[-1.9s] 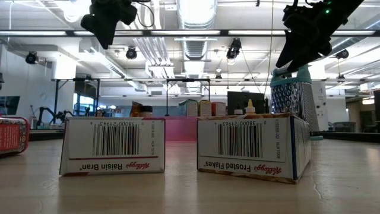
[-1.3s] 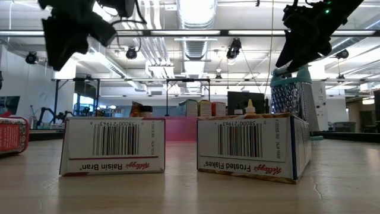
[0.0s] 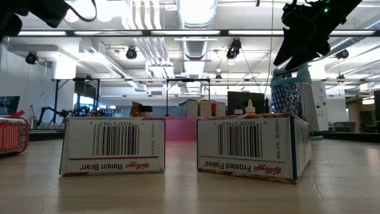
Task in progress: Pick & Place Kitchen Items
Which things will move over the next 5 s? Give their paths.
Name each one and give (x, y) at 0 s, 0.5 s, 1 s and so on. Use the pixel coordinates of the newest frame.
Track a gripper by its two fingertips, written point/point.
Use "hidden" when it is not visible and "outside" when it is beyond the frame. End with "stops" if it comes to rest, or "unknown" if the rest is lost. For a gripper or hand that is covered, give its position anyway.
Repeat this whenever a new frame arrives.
robot's left gripper: outside outside (8, 91)/(46, 89) outside/(44, 90) outside/(38, 88) outside/(33, 106) outside/(13, 115) outside/(21, 140) outside/(11, 159) outside/(13, 159) outside/(19, 160)
robot's right gripper: (275, 65)/(286, 70) (272, 63)/(282, 68) (263, 53)/(274, 61) stops

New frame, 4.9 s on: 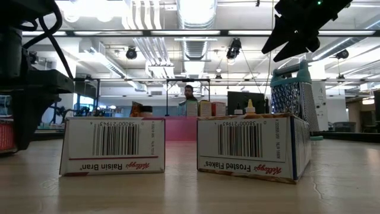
smoked paprika tin: (1, 136) (6, 134) (21, 131) (52, 122) (86, 96) (118, 60) (123, 41) (145, 27) (167, 22) (180, 26) (179, 24)
robot's left gripper: outside/(20, 159) outside/(17, 160) (41, 142)/(76, 134) (67, 132)/(96, 122) (105, 97)/(127, 86) (127, 53)/(148, 41) (124, 29)/(145, 28) (145, 15)/(163, 21) (178, 10)/(192, 14) (194, 11)/(209, 18) (184, 15)/(199, 24)
robot's right gripper: (263, 53)/(274, 61) (263, 53)/(274, 61) (263, 53)/(274, 61) (263, 53)/(274, 61) (263, 53)/(274, 61) (260, 50)/(272, 59) (246, 27)/(258, 43) (241, 16)/(252, 36) outside/(241, 26) outside/(222, 27) outside/(216, 19)

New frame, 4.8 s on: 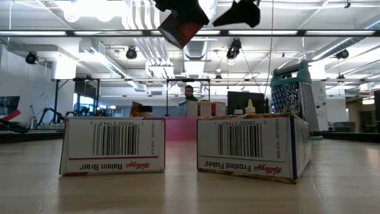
smoked paprika tin: (181, 26) (176, 22) (174, 18) (177, 13) (181, 8) (184, 1) (178, 0) (176, 0) (174, 0) (175, 0) (178, 0)
robot's left gripper: (192, 13)/(206, 21) (174, 7)/(193, 10) (168, 16)/(190, 9) (173, 13)/(196, 4) (177, 6)/outside (181, 0)/outside (181, 0)/outside (180, 1)/outside (178, 1)/outside (179, 1)/outside outside
robot's right gripper: (205, 1)/(214, 26) (226, 7)/(234, 24) (207, 6)/(218, 30) (180, 1)/(195, 24) (179, 0)/(192, 18) outside/(189, 7) outside/(183, 2) outside/(195, 17) outside/(186, 8) outside outside

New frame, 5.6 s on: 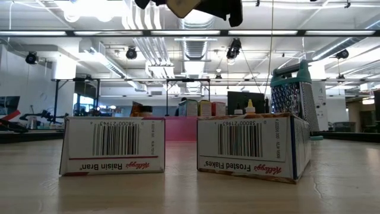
smoked paprika tin: (183, 0) (188, 5) (190, 5) (190, 9) (188, 13) (188, 18) (189, 29) (188, 72) (184, 123) (180, 123) (180, 123)
Frosted Flakes cereal box: (254, 147) (254, 147) (254, 147) (254, 147) (254, 147) (254, 147) (254, 147) (273, 148) (299, 150) stops
robot's left gripper: outside (185, 2)/outside (188, 2)/outside (180, 5)/outside (178, 7)/outside (173, 7)/outside (162, 13)/(184, 3) (147, 39)/(153, 15) (153, 47)/(162, 29) (129, 61)/(140, 56) (110, 76)/(116, 70)
robot's right gripper: outside/(190, 11) (181, 1)/(193, 17) outside/(191, 13) (183, 4)/(196, 20) (183, 9)/(191, 19) (183, 17)/(191, 25) (181, 26)/(188, 35) (212, 10)/(205, 31) (219, 36)/(215, 48) (213, 52)/(213, 63) (236, 83)/(234, 89)

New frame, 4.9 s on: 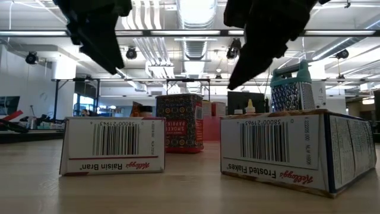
smoked paprika tin: (180, 123) (180, 123) (180, 123) (180, 123) (180, 123) (180, 123) (180, 123) (180, 123) (180, 123) (188, 120) (196, 118)
Frosted Flakes cereal box: (299, 150) (299, 150) (299, 150) (299, 150) (299, 150) (299, 150) (299, 150) (294, 146) (275, 132) (275, 138) (274, 143)
robot's left gripper: (114, 73)/(122, 67) (101, 87)/(109, 84) (96, 93)/(104, 93) stops
robot's right gripper: (229, 82)/(228, 88) (234, 104)/(236, 105) (226, 120)/(230, 117) (236, 126)/(238, 122) (224, 118)/(227, 116) (228, 128)/(233, 126) (214, 120)/(221, 122) (198, 144)/(208, 141) (178, 147)/(193, 143) (176, 138)/(189, 136) (185, 105)/(192, 107)

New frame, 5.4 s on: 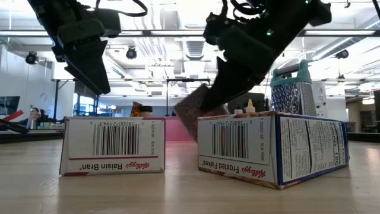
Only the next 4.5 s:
smoked paprika tin: (203, 116) (270, 107) (282, 123) (277, 123) (277, 123) (277, 124) (277, 124) (277, 124) (277, 124) (281, 120)
robot's right gripper: (202, 109)/(206, 109) (266, 97)/(263, 99) (275, 127)/(272, 127) (273, 114)/(266, 116) (302, 96)/(292, 97) (326, 120)/(311, 118) (319, 138)/(302, 135) (302, 129)/(289, 129) (291, 155)/(282, 149) (296, 149)/(286, 147)

